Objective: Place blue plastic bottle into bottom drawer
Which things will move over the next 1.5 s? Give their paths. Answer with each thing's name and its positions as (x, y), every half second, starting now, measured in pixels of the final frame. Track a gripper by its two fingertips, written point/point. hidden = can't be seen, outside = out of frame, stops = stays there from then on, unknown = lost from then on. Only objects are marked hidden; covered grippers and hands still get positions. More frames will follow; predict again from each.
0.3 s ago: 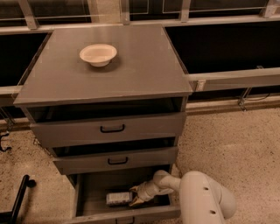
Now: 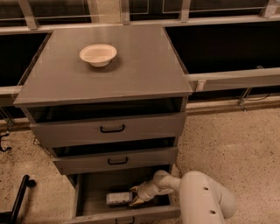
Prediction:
robot gripper: (129, 189)/(129, 205) (129, 189)/(130, 207) (129, 189)/(131, 209) (130, 183)/(133, 212)

